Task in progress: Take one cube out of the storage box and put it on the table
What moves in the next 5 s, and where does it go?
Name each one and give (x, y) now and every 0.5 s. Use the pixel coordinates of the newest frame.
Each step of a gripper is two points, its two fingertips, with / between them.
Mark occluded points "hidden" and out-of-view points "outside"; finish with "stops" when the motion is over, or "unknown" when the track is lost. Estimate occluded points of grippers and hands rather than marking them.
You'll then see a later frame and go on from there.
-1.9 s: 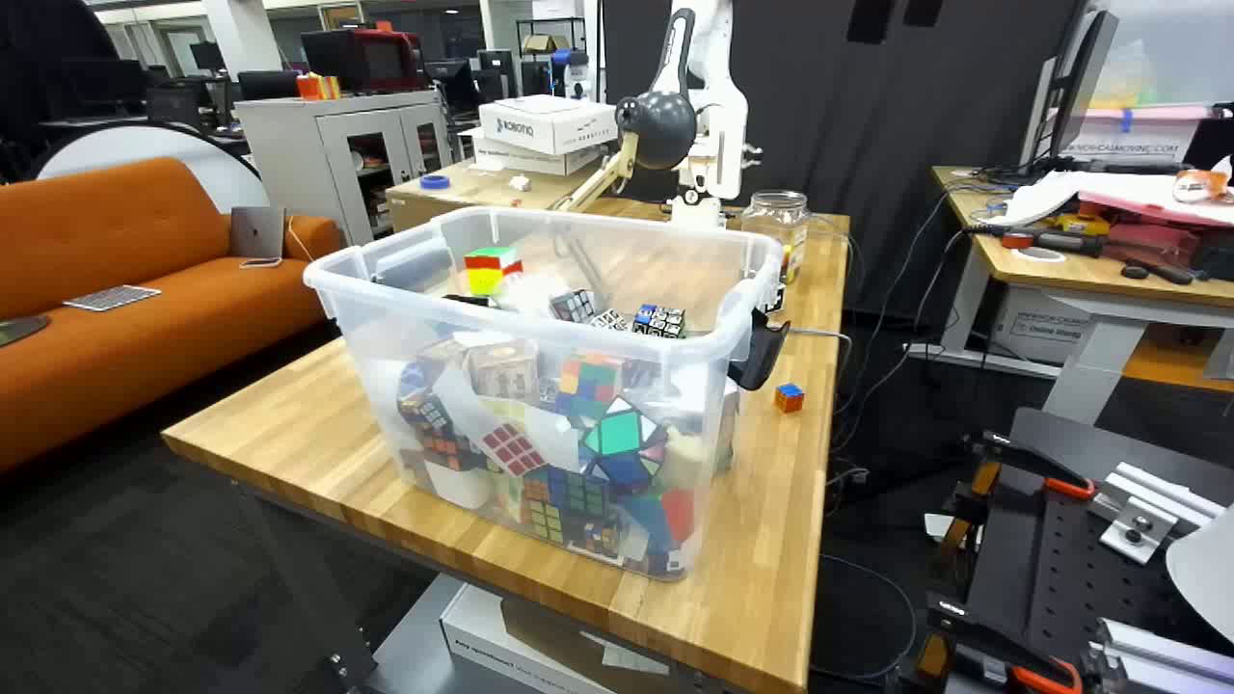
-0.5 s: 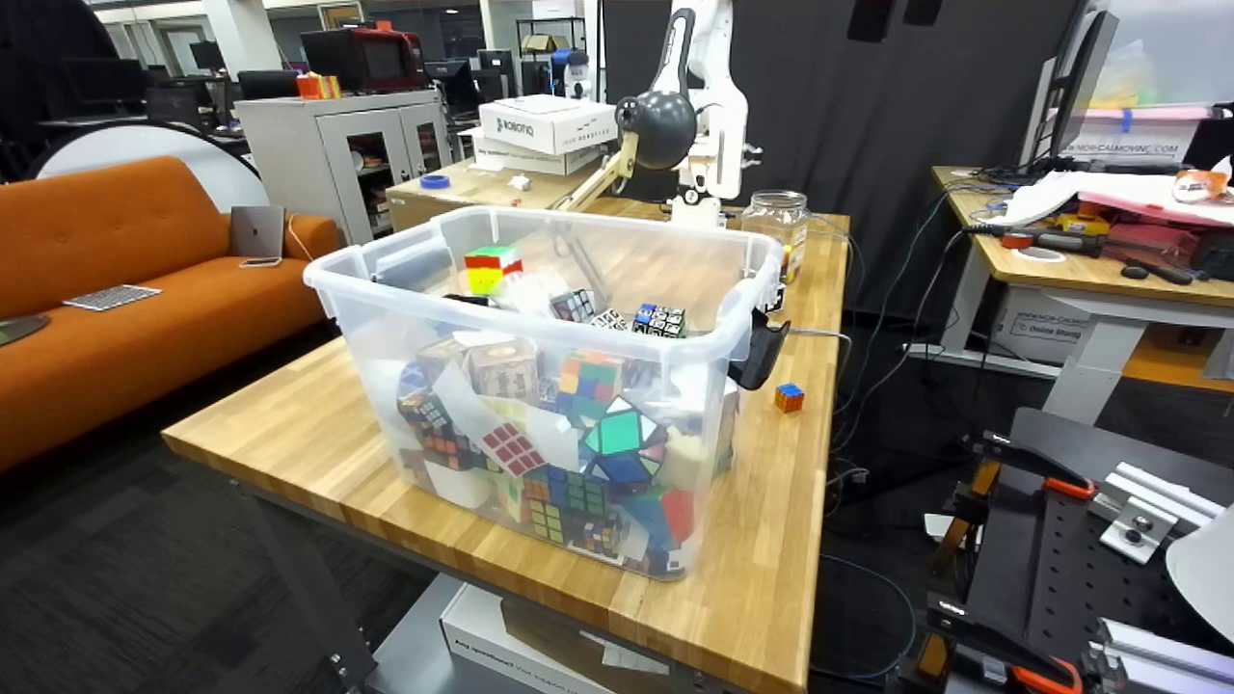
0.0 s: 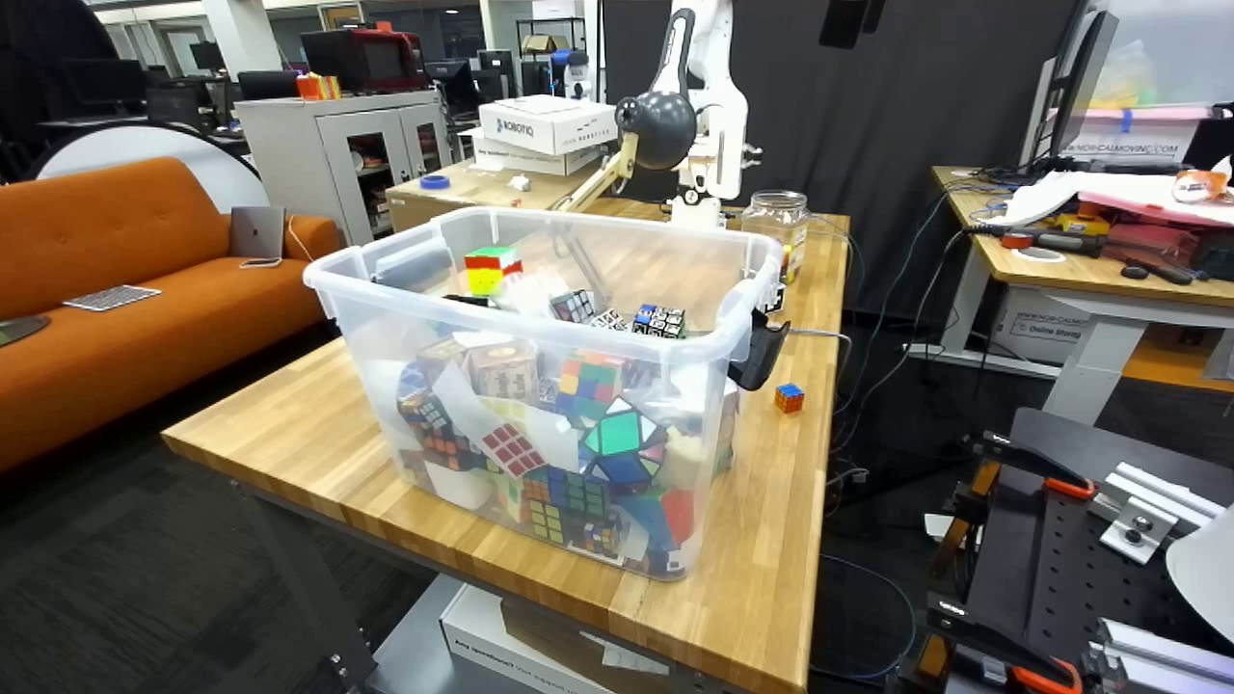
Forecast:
gripper: (856, 27)/(838, 43) (810, 55)/(798, 72) (809, 55)/(798, 72) (730, 104)/(705, 124) (692, 141)/(662, 164) (691, 142)/(660, 165) (649, 160)/(611, 181) (604, 215)/(564, 241) (603, 211)/(564, 237) (605, 261)/(564, 279) (611, 308)/(573, 326)

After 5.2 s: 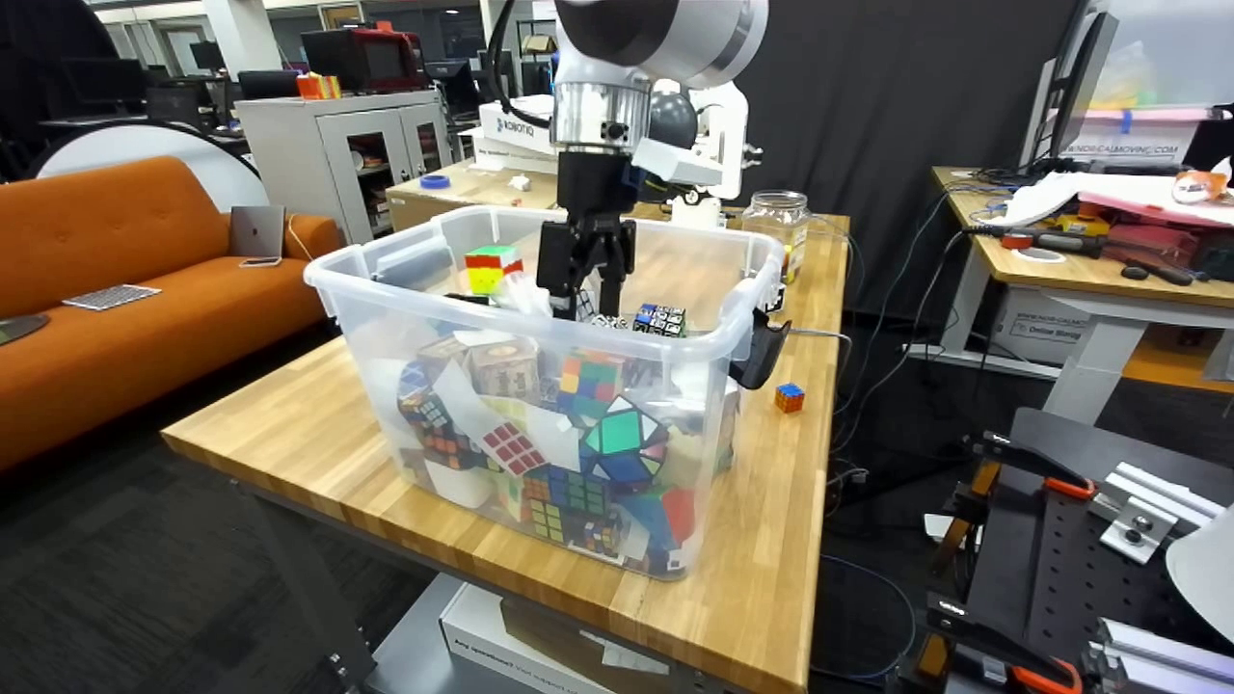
multicolored Rubik's cube: (588, 386) (588, 386) (588, 386) (588, 386) (588, 385) (587, 385) (585, 384) (582, 377) (570, 345) (592, 295) (638, 234)
gripper: (606, 314)/(567, 332) (605, 313)/(567, 332) (616, 345)/(578, 365) (599, 356)/(560, 377) (590, 370)/(551, 393) (595, 365)/(555, 385) (607, 371)/(568, 391) (603, 376)/(571, 393) (590, 365)/(563, 377) (567, 253)/(538, 264) (613, 145)/(578, 154)

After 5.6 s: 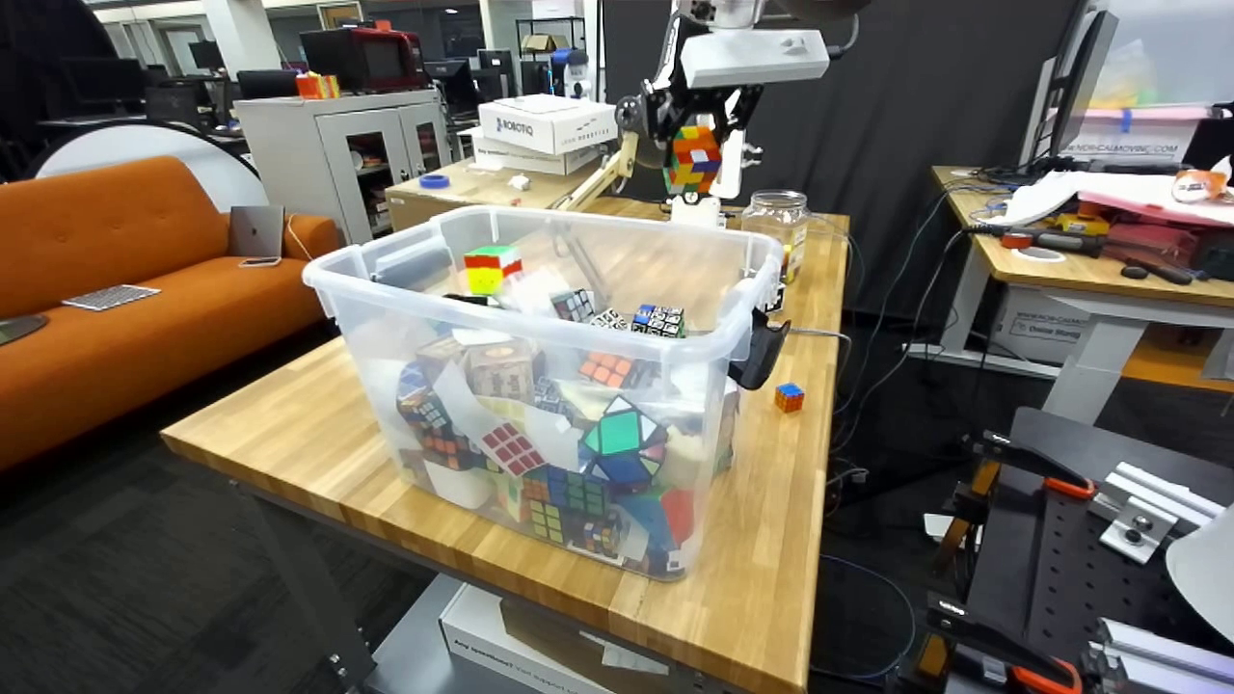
multicolored Rubik's cube: (692, 160) (701, 174) (709, 188) (718, 201) (728, 212) (739, 222) (740, 232) (726, 262) (715, 292) (719, 309) (723, 328)
gripper: (706, 156)/(665, 161) (723, 211)/(680, 211) (723, 210)/(680, 210) (734, 213)/(692, 211) (760, 222)/(720, 216) (759, 229)/(720, 223) (758, 232)/(720, 226) (741, 273)/(704, 267) (732, 302)/(697, 299) (745, 316)/(712, 313) (746, 333)/(712, 330)

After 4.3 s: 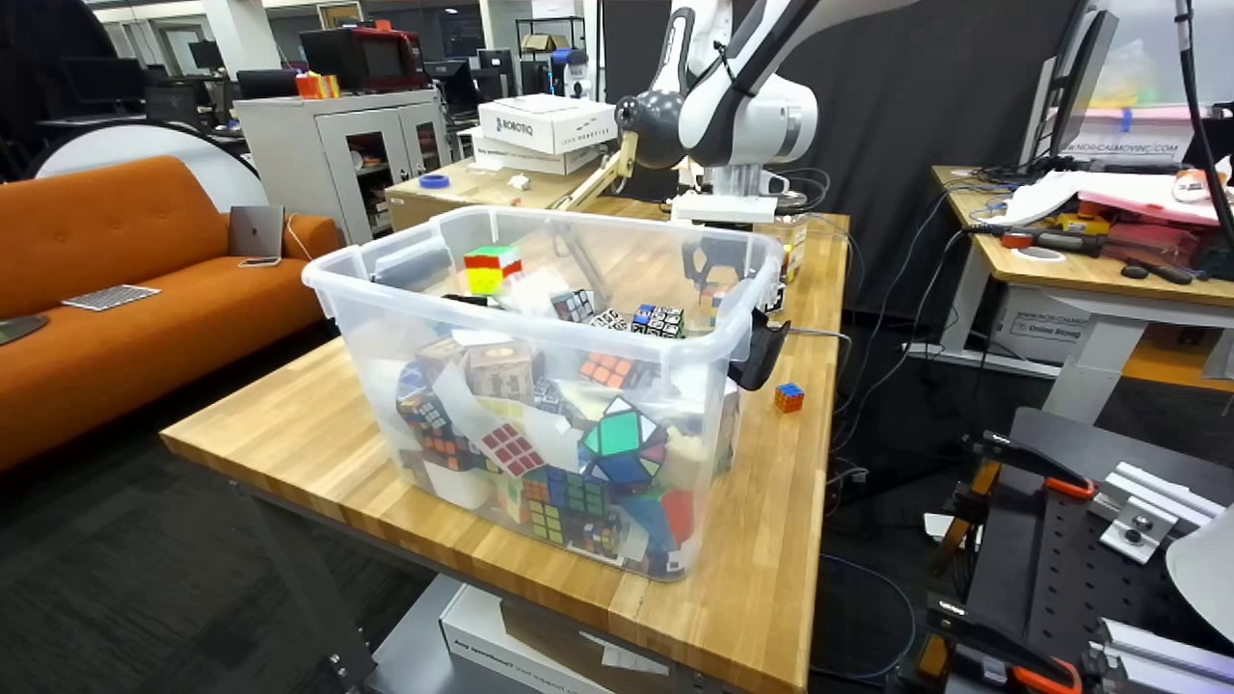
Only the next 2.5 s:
multicolored Rubik's cube: (717, 301) (723, 326) stops
gripper: (740, 308)/(706, 304) (748, 332)/(714, 329) (743, 327)/(706, 323) (739, 307)/(688, 301) (737, 237)/(684, 227) (765, 203)/(707, 191)

